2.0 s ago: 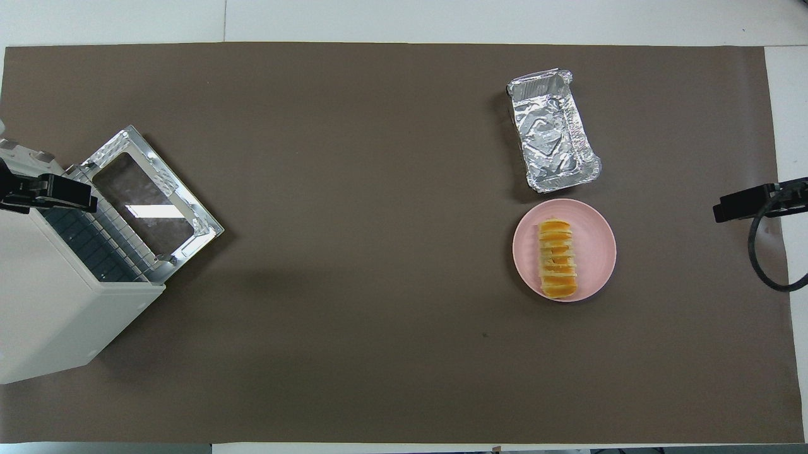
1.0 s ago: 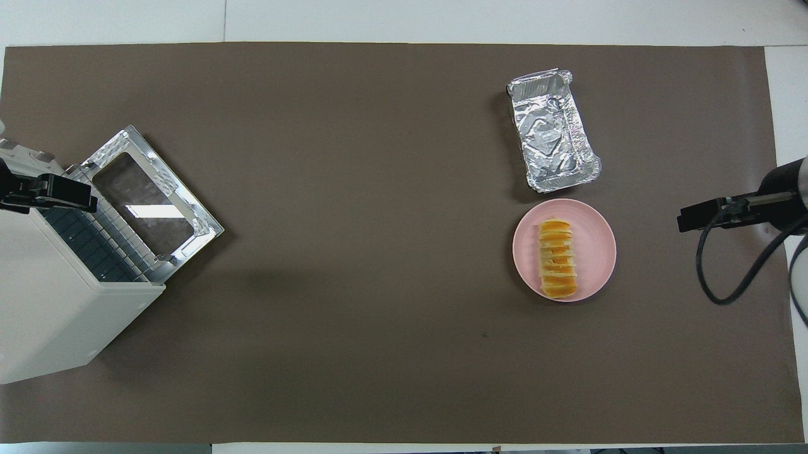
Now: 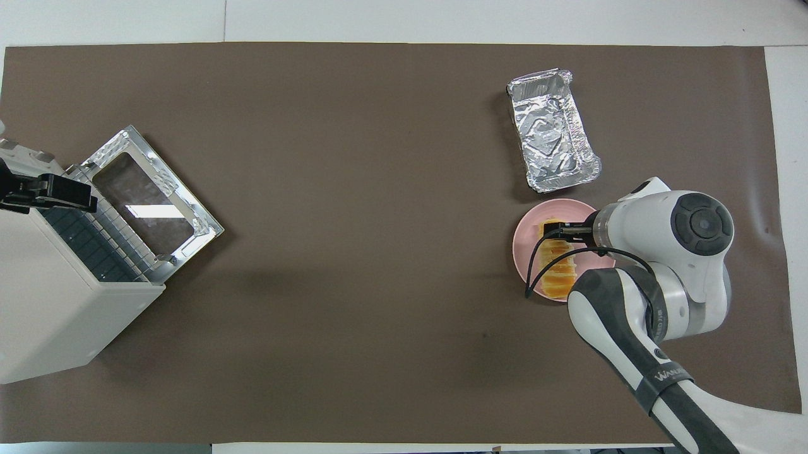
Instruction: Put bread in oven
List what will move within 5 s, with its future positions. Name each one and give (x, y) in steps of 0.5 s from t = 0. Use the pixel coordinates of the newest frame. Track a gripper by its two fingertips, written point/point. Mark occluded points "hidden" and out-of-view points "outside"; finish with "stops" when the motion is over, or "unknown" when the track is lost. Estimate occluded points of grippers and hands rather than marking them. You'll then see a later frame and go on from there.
golden ridged bread: (557, 259) (557, 259) (557, 259) (557, 258) (561, 250) (586, 210) (588, 176) (563, 146) (550, 132) stops
robot's right gripper: (597, 235)/(552, 233) (586, 238)/(541, 237) (577, 242)/(534, 242) (562, 241)/(546, 241) (563, 235)/(557, 235) (590, 192)/(584, 192) (583, 138)/(577, 139) (557, 118)/(553, 119) (549, 110)/(544, 111) (563, 111)/(538, 114) (597, 112)/(555, 117)

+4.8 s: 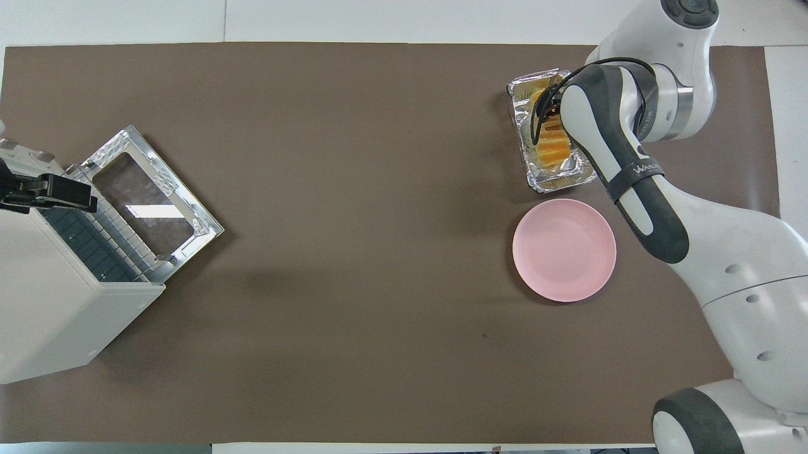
golden ridged bread: (550, 127) (550, 127) (557, 125) (554, 126) (545, 135) (495, 142) (399, 185) (364, 213) (365, 220) stops
aluminium foil tray: (553, 131) (553, 131) (555, 131) (555, 131) (547, 137) (495, 143) (393, 188) (356, 217) (360, 226) stops
robot's left gripper: (89, 204)/(24, 206) (89, 204)/(24, 206) (89, 204)/(24, 206) (95, 204)/(30, 205) (92, 204)/(28, 205) (95, 204)/(31, 204) (91, 201)/(27, 203) (90, 198)/(25, 199) (89, 194)/(24, 196) (101, 181)/(36, 186) (220, 177)/(159, 185)
robot's right gripper: (585, 112)/(543, 117) (597, 113)/(561, 118) (583, 117)/(567, 120) (575, 120)/(575, 120) (576, 124)/(575, 124) (500, 139)/(499, 139) (400, 182)/(399, 182) (391, 213)/(390, 213) (390, 215)/(388, 216) (418, 210)/(382, 212) (526, 169)/(477, 164)

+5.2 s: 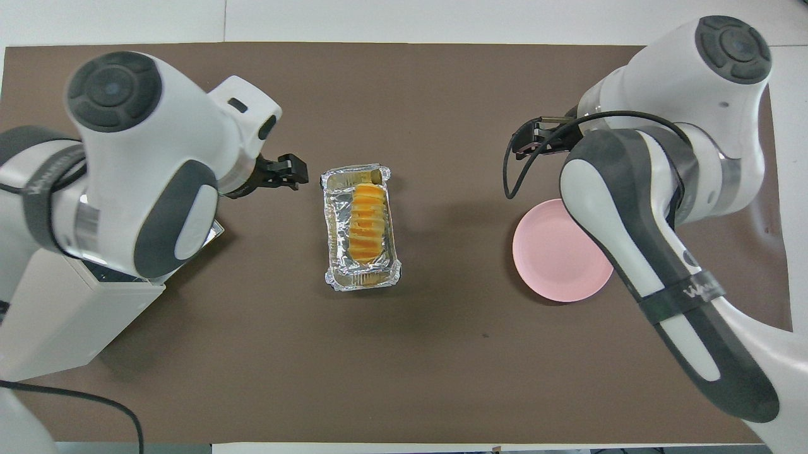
golden ridged bread: (366, 222) (366, 222) (366, 222) (366, 222) (366, 222) (360, 219) (322, 205) (215, 182) (150, 192) (128, 202) (115, 207)
aluminium foil tray: (361, 227) (361, 227) (361, 227) (361, 227) (361, 227) (354, 225) (317, 211) (211, 189) (144, 199) (121, 208) (106, 213)
robot's left gripper: (288, 182)/(231, 190) (389, 204)/(342, 211) (407, 214)/(368, 218) (405, 221)/(373, 224) (402, 229)/(381, 231) (387, 231)/(386, 231) (324, 191)/(324, 191) (227, 158)/(226, 158) (174, 177)/(173, 178) (156, 188)/(155, 189) (136, 194)/(135, 195)
robot's right gripper: (569, 158)/(519, 154) (665, 156)/(613, 162) (735, 190)/(674, 196) (777, 204)/(708, 208) stops

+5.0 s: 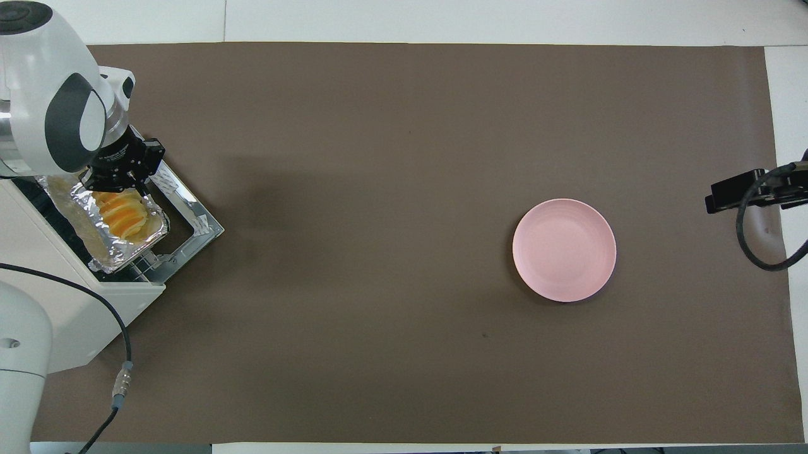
golden ridged bread: (115, 207) (101, 216) (80, 221) (83, 227) stops
aluminium foil tray: (106, 213) (92, 221) (72, 224) (74, 230) stops
robot's left gripper: (136, 194)/(135, 195) (126, 202)/(125, 202) (103, 203)/(102, 204) (103, 214)/(102, 214) (119, 201)/(84, 222) (123, 181)/(74, 209) (98, 153)/(40, 176) (28, 169)/outside (41, 163)/outside (72, 163)/(7, 169) (93, 190)/(30, 194)

